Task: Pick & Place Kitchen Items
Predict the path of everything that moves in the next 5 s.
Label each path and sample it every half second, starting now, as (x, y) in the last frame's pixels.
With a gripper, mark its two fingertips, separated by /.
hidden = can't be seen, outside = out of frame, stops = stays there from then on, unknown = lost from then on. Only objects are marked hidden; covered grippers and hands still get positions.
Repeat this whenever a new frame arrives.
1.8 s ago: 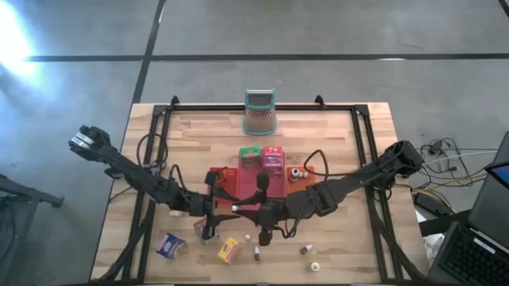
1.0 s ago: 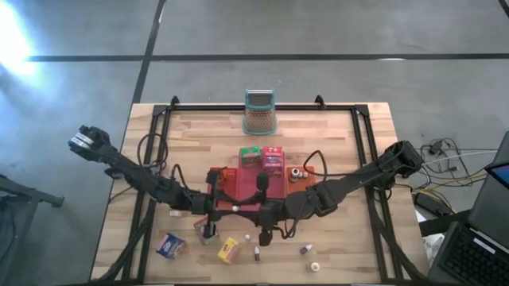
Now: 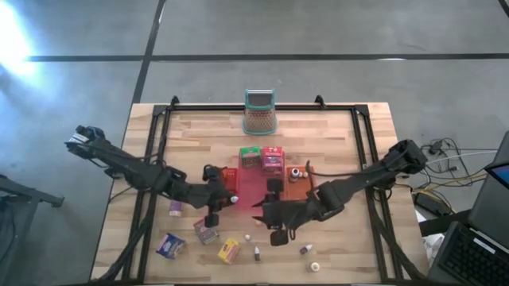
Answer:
small white-capped bottle: (234, 199) (239, 209) (246, 209) (249, 209) (250, 208) (250, 207) hidden hidden hidden hidden hidden
robot's left gripper: (234, 198)/(234, 203) (239, 206)/(238, 212) (248, 207)/(247, 212) (250, 205)/(249, 211) (250, 203)/(250, 209) (251, 203)/(250, 209) (238, 177)/(239, 189) (233, 174)/(235, 186) (229, 170)/(231, 183) stops
robot's right gripper: (253, 216)/(252, 207) (248, 215)/(247, 204) (248, 215)/(247, 204) (249, 213)/(248, 206) (249, 212)/(248, 206) (249, 210)/(249, 206) (282, 197)/(282, 193) (306, 182)/(307, 179) (309, 184)/(311, 182) (306, 184)/(307, 181) (304, 181)/(305, 178)

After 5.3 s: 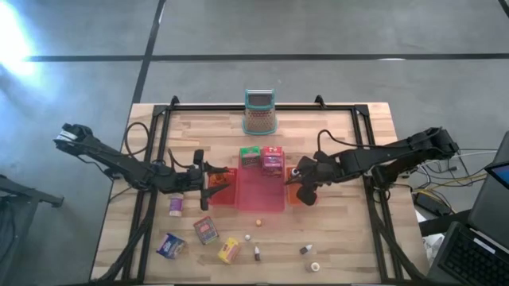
robot's right gripper: (299, 181)/(300, 179) (297, 185)/(298, 183) (297, 185)/(298, 182) (303, 185)/(305, 182) (302, 183)/(304, 180) (302, 180)/(304, 178) (300, 182)/(303, 176) (301, 183)/(304, 177) (300, 198)/(300, 195) (301, 202)/(301, 202) (303, 201)/(303, 201)

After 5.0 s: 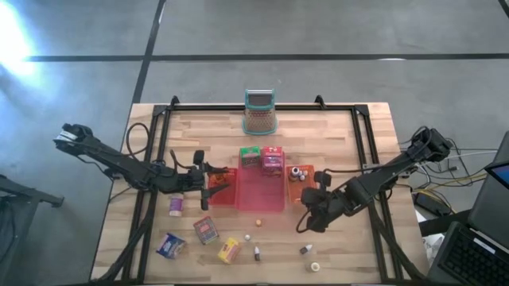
robot's left gripper: (229, 171)/(231, 183) (229, 171)/(231, 183) (229, 171)/(231, 183) (229, 171)/(231, 183) (229, 171)/(230, 184) (229, 171)/(230, 184) (229, 171)/(230, 184) (229, 172)/(230, 185) (229, 187)/(228, 200) (245, 210)/(244, 222) (242, 219)/(236, 230)
robot's right gripper: (303, 201)/(303, 201) (299, 200)/(299, 200) (295, 214)/(295, 214) (282, 223)/(282, 223) (285, 224)/(285, 224) (289, 222)/(289, 222) (290, 221)/(290, 221) (291, 219)/(291, 219) (295, 214)/(295, 214) (296, 212)/(296, 212) (299, 211)/(299, 211)

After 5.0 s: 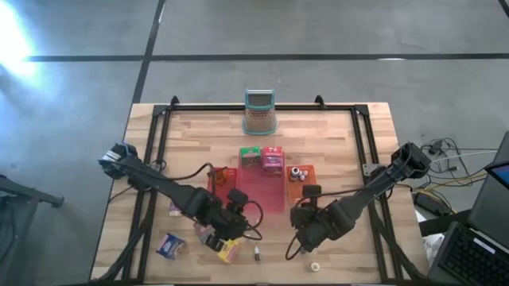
robot's left gripper: (242, 219)/(236, 230) (220, 222)/(217, 235) (202, 211)/(204, 226) (215, 224)/(218, 241) (227, 231)/(233, 246) (225, 240)/(235, 253) (223, 243)/(234, 255) (222, 236)/(235, 248) (223, 240)/(237, 252) (224, 244)/(237, 255) (224, 244)/(235, 253)
robot's right gripper: (299, 211)/(299, 211) (299, 210)/(299, 210) (297, 207)/(297, 207) (299, 206)/(299, 206) (305, 206)/(305, 206) (318, 196)/(318, 196) (332, 185)/(332, 185) (338, 182)/(338, 182) stops

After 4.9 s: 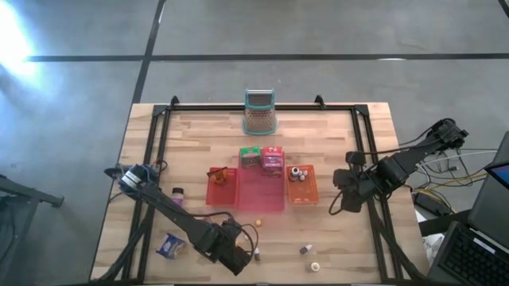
yellow box: (229, 250) (229, 250) hidden hidden hidden hidden hidden hidden hidden hidden (251, 166)
robot's left gripper: (223, 244)/(235, 253) (227, 247)/(235, 253) (218, 241)/(224, 249) (236, 200)/(238, 209) (244, 174)/(243, 184) (248, 173)/(246, 182) (250, 168)/(249, 177) (250, 165)/(249, 173) (251, 163)/(251, 171) (251, 162)/(251, 172) (252, 156)/(252, 169)
robot's right gripper: (337, 182)/(337, 182) (336, 182)/(336, 182) (336, 182)/(336, 182) (335, 182)/(335, 182) (328, 188)/(328, 188) (325, 196)/(325, 196) stops

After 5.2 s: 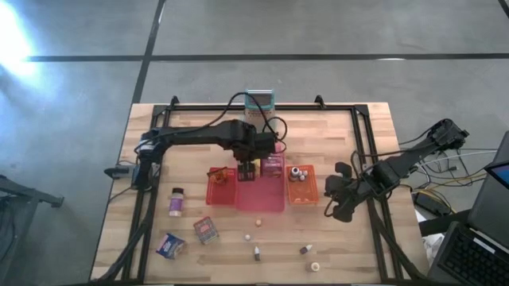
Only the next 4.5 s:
robot's left gripper: (247, 152)/(248, 165) (237, 145)/(240, 158) (215, 173)/(220, 187) (187, 205)/(195, 216) (166, 228)/(176, 236) (159, 243)/(170, 253) (160, 246)/(169, 256) (161, 240)/(171, 250) stops
robot's right gripper: (325, 195)/(325, 195) (326, 196)/(326, 196) (324, 196)/(324, 196) (324, 196)/(324, 196) (325, 196)/(325, 196) (325, 196)/(325, 196) (320, 183)/(320, 183) (316, 173)/(316, 173) (323, 176)/(323, 176) (330, 174)/(330, 174)

